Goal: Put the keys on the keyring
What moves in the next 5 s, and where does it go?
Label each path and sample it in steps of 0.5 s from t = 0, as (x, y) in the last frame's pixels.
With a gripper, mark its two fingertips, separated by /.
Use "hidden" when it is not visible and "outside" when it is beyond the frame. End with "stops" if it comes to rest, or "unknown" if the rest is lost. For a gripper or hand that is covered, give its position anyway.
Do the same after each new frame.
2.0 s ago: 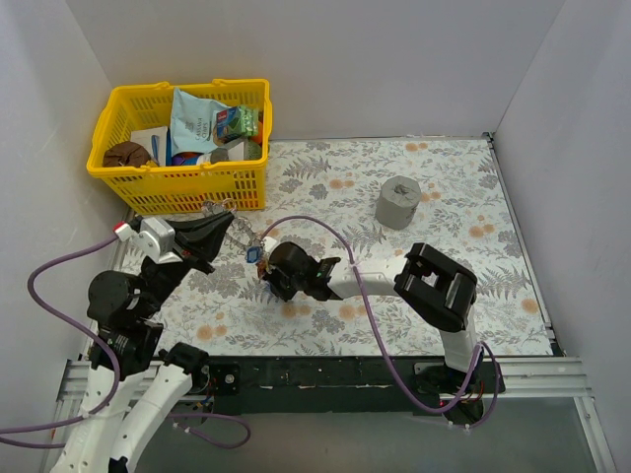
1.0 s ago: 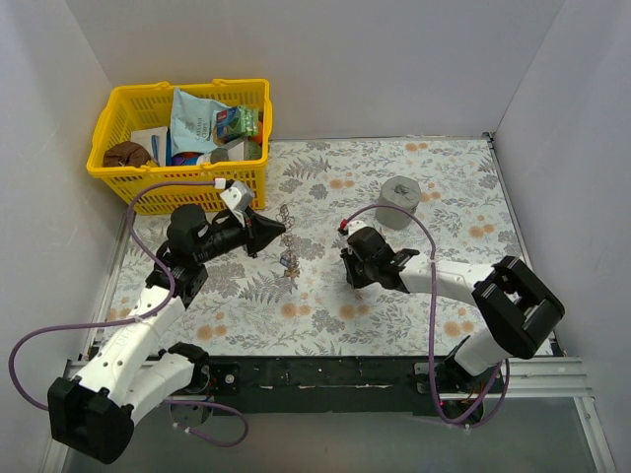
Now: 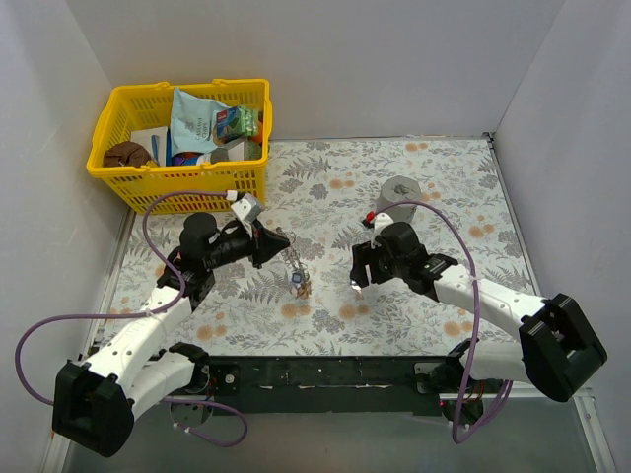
large metal keyring with keys: (294, 261) (295, 268) (297, 270) (296, 268) (296, 268) (297, 268) (298, 268) (299, 273) (303, 282) (324, 292) (337, 293)
key with blue tag: (357, 289) (359, 290) (359, 290) (359, 290) (356, 286) (353, 283) (350, 279) (347, 274) (337, 276) (335, 274) (341, 284)
robot's left gripper: (291, 242)/(291, 242) (292, 250)/(292, 250) (295, 253)/(295, 253) (295, 252)/(295, 252) (295, 253)/(295, 253) (296, 251)/(296, 251) (297, 252)/(297, 252) (298, 259)/(298, 259) (302, 266)/(302, 266) (317, 280)/(317, 280) (325, 280)/(325, 280)
robot's right gripper: (350, 275)/(371, 267) (349, 282)/(363, 274) (347, 283)/(355, 276) (347, 282)/(352, 278) (349, 282)/(355, 277) (354, 281)/(354, 281) (353, 271)/(353, 271) (342, 264)/(342, 264) (336, 267)/(336, 267) (337, 265)/(337, 265) (342, 276)/(342, 276)

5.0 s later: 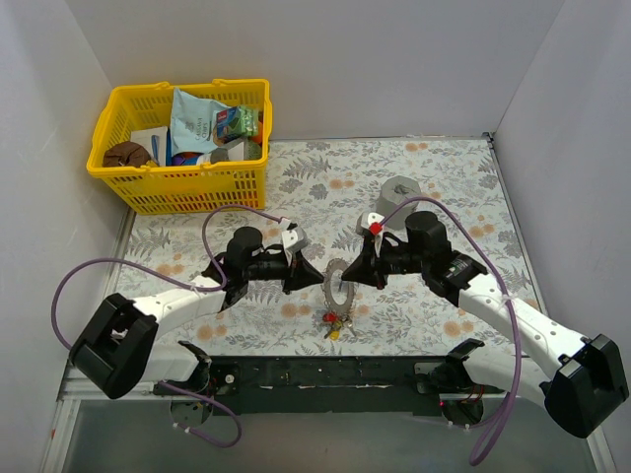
large metal keyring with keys: (338, 293) (314, 286) (305, 285) (303, 285) (306, 285) (307, 286) (308, 286) (308, 286) (309, 286) (311, 290) (312, 294)
key with blue tag: (341, 285) (339, 282) (340, 283) (340, 287) (333, 291) (328, 291) (326, 290) (326, 289) (329, 286) stops
robot's left gripper: (325, 279)/(325, 279) (314, 265)/(314, 265) (325, 273)/(325, 273) (321, 281)/(321, 281) stops
robot's right gripper: (342, 276)/(342, 276) (341, 275)/(341, 275) (341, 278)/(341, 278) (341, 278)/(341, 278) (334, 282)/(334, 282) (327, 281)/(327, 281) (325, 282)/(325, 282) (324, 279)/(324, 279) (327, 277)/(327, 277) (331, 274)/(331, 274) (334, 273)/(334, 273)

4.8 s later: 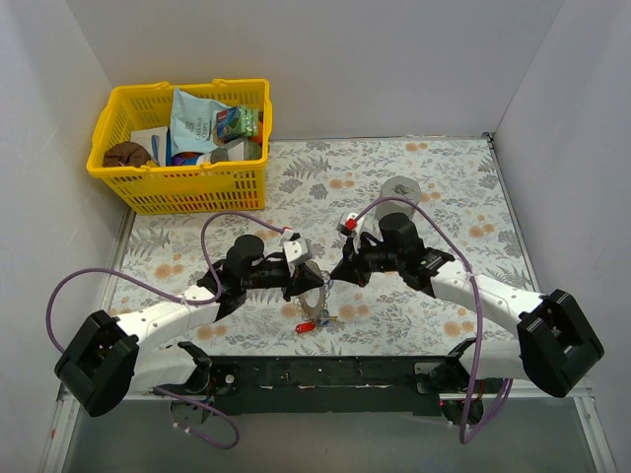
large metal keyring with keys: (312, 294) (312, 294) (312, 294) (311, 294) (311, 294) (311, 294) (315, 293) (321, 293) (324, 293) stops
robot's right gripper: (331, 275)/(331, 275) (337, 279)/(337, 279) (326, 279)/(326, 279) (324, 276)/(324, 276) (328, 277)/(328, 277) (329, 277)/(329, 277) (329, 278)/(329, 278) (329, 282)/(331, 275) (334, 291)/(338, 270) (336, 294)/(337, 273) (335, 301)/(335, 286)

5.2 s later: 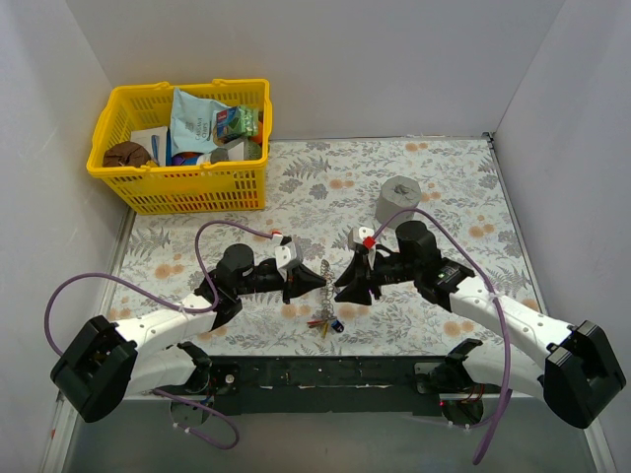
robot's right gripper: (334, 299)/(335, 285) (333, 294)/(333, 279) (331, 292)/(331, 279) (328, 284)/(328, 283) (328, 282)/(328, 282) (333, 283)/(333, 283) (336, 283)/(336, 283) (336, 284)/(336, 284) stops

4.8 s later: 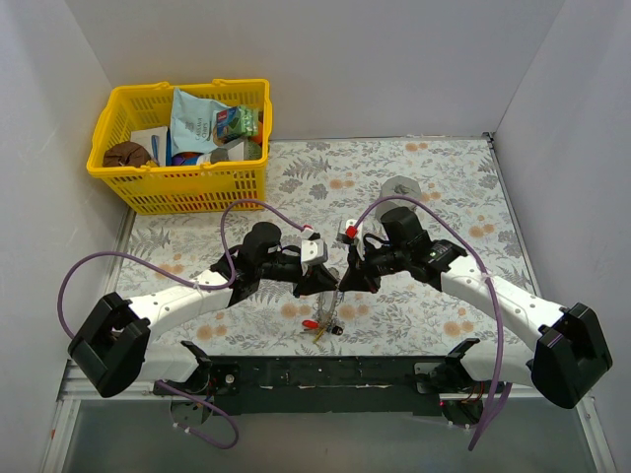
large metal keyring with keys: (329, 301) (331, 300) (329, 295) (326, 289) (327, 293) (327, 296) (330, 292) stops
key with blue tag: (341, 296) (343, 296) (339, 288) (335, 279) (335, 282) (337, 286) (339, 285) stops
robot's left gripper: (339, 284)/(339, 287) (340, 285)/(340, 285) (337, 281)/(337, 281) (329, 273)/(329, 273) (326, 280)/(326, 280) (328, 281)/(328, 281) (331, 279)/(331, 279) (332, 277)/(332, 277) stops
robot's right gripper: (339, 287)/(339, 287) (340, 288)/(340, 288) (335, 291)/(338, 275) (338, 274)/(342, 256) (345, 277)/(346, 259) (345, 284)/(343, 273) (344, 284)/(343, 277) (343, 281)/(343, 281) (343, 283)/(343, 283) (340, 288)/(340, 288) (346, 287)/(345, 279)

